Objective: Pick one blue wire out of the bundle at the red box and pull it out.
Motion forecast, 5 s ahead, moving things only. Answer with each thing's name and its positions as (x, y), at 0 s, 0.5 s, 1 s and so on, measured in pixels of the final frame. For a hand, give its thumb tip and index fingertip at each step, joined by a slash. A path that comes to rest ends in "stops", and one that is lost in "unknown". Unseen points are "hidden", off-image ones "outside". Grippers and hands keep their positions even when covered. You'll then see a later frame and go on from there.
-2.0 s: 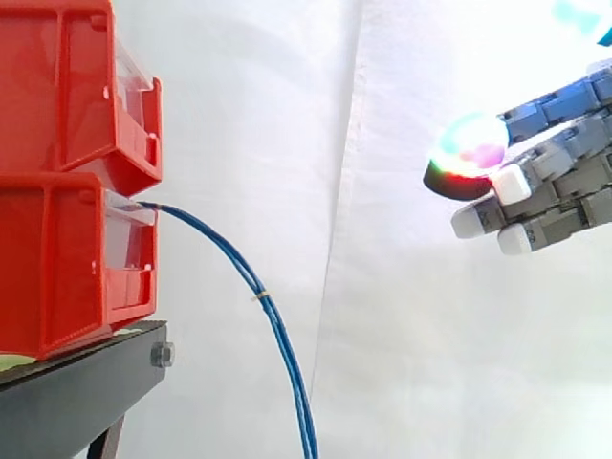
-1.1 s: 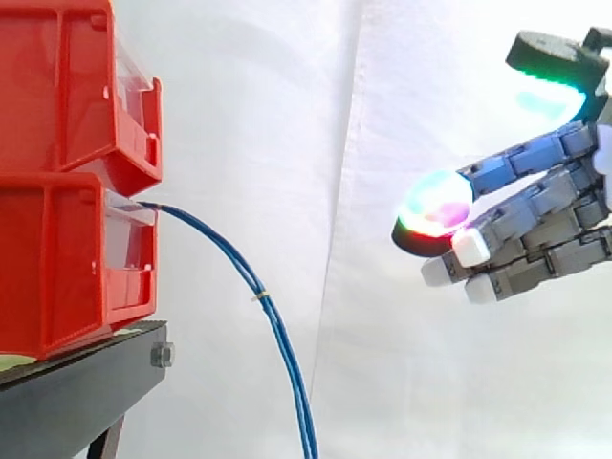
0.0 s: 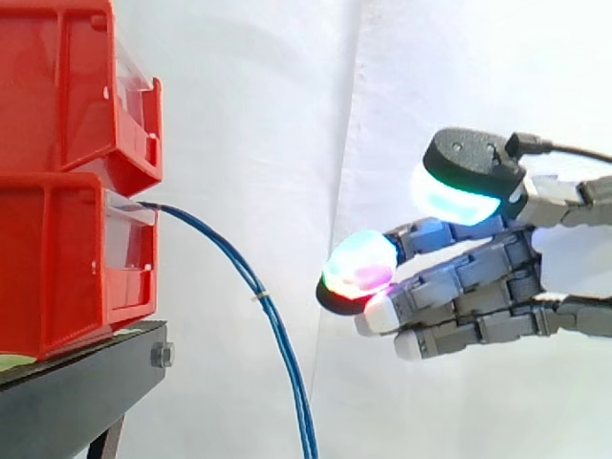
five-fingered robot hand: (427, 191)/(347, 271) (407, 250)/(335, 321) (380, 243)/(312, 312) (342, 267)/(274, 337) (308, 278)/(234, 354) (303, 281)/(234, 344) (298, 284)/(233, 335) (293, 287)/(232, 325) (295, 269)/(232, 323) (293, 290)/(247, 343) (287, 305)/(244, 353)

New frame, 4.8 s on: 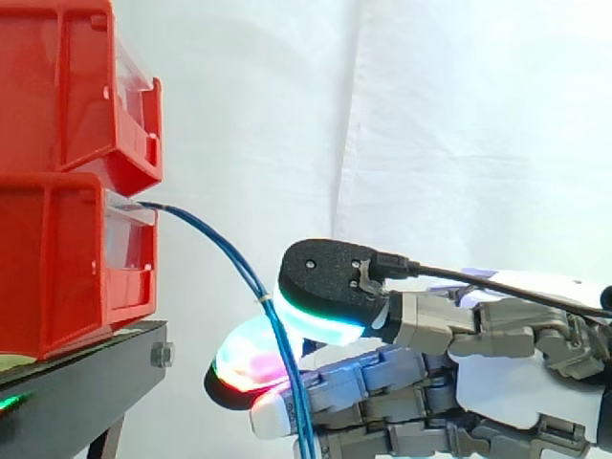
five-fingered robot hand: (290, 310)/(246, 360) (284, 298)/(241, 344) (279, 286)/(237, 332) (276, 297)/(236, 329) (274, 285)/(235, 322) (265, 312)/(226, 343) (268, 275)/(224, 332) (249, 284)/(204, 317) (251, 280)/(206, 318) (253, 277)/(208, 320) (250, 284)/(203, 332)

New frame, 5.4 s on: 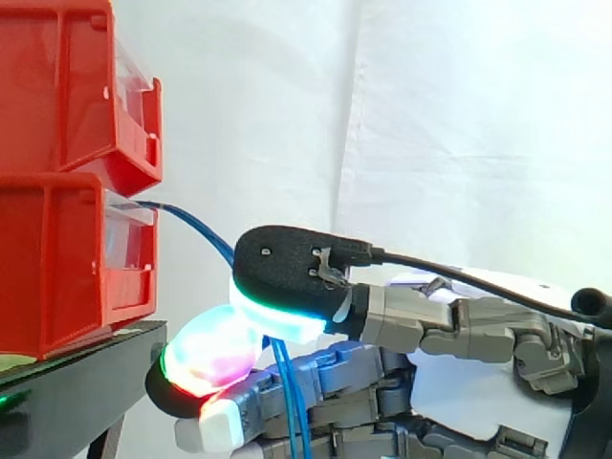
blue wire bundle: (258, 296) (258, 296) (260, 296) (260, 296) (259, 296) (260, 296) (264, 292) (271, 286) stops
five-fingered robot hand: (246, 310)/(197, 358) (251, 312)/(206, 372) (258, 297)/(216, 361) (260, 296)/(219, 354) (258, 303)/(217, 350) (257, 298)/(214, 342) (257, 286)/(212, 331) (260, 265)/(214, 315) (262, 262)/(216, 315) (263, 270)/(218, 318) (264, 274)/(220, 315)

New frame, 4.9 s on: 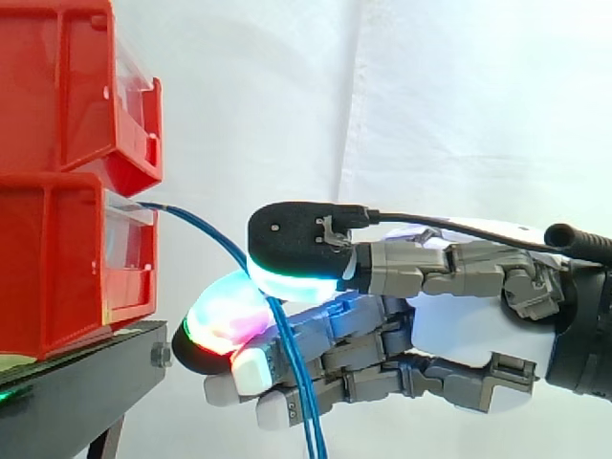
blue wire bundle: (267, 292) (283, 279) (299, 266) (324, 258) (336, 255) (344, 251) (351, 254) (347, 260) (336, 261) (332, 258) (334, 255)
five-fingered robot hand: (262, 278)/(218, 318) (272, 257)/(228, 301) (281, 236)/(239, 283) (298, 224)/(259, 273) (306, 219)/(271, 268) (313, 215)/(278, 262) (320, 220)/(282, 269) (320, 227)/(280, 275) (320, 235)/(277, 275) (319, 235)/(284, 273) (317, 232)/(292, 268)

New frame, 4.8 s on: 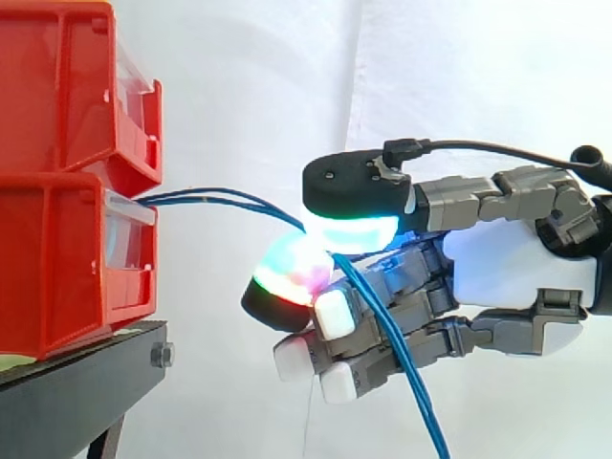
five-fingered robot hand: (317, 231)/(292, 268) (318, 232)/(292, 268) (316, 233)/(288, 270) (324, 198)/(295, 266) (317, 212)/(292, 267) (314, 222)/(291, 268) (315, 226)/(290, 268) (316, 226)/(291, 267) (319, 229)/(291, 267) (324, 238)/(288, 267) (314, 214)/(293, 263)

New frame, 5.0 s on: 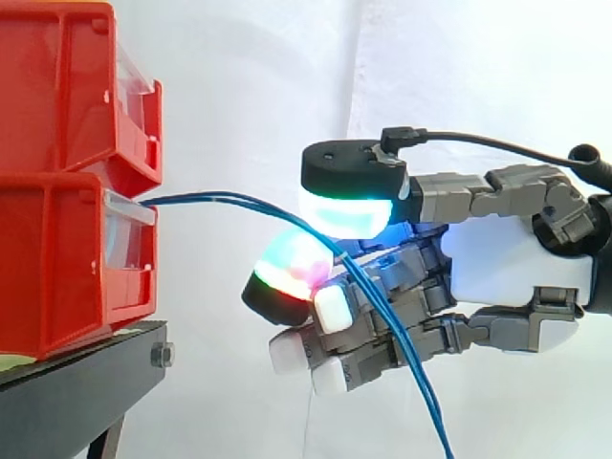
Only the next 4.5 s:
blue wire bundle: (342, 255) (341, 258) (348, 256) (354, 254) (354, 254) (352, 254) (354, 256) (357, 257) (354, 256) (354, 251)
five-fingered robot hand: (314, 214)/(293, 263) (320, 228)/(291, 265) (320, 221)/(293, 264) (319, 215)/(296, 263) (321, 208)/(295, 262) (323, 200)/(294, 261) (321, 206)/(291, 261) (319, 215)/(289, 262) (324, 230)/(284, 255) (324, 195)/(286, 250)

